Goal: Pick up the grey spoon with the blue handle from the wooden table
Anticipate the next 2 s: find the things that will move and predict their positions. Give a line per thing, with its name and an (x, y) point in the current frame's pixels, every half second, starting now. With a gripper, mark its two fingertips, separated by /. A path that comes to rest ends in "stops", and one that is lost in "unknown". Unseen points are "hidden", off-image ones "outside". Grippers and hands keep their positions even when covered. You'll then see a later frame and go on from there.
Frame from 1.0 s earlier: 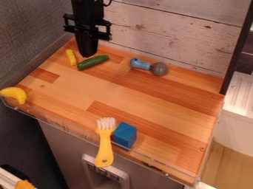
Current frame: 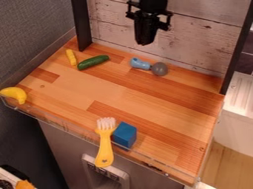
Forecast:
black robot gripper: (141, 44)/(144, 45) (138, 57)/(156, 62) (135, 73)/(155, 81) (142, 76)/(149, 79) (145, 79)/(148, 80)

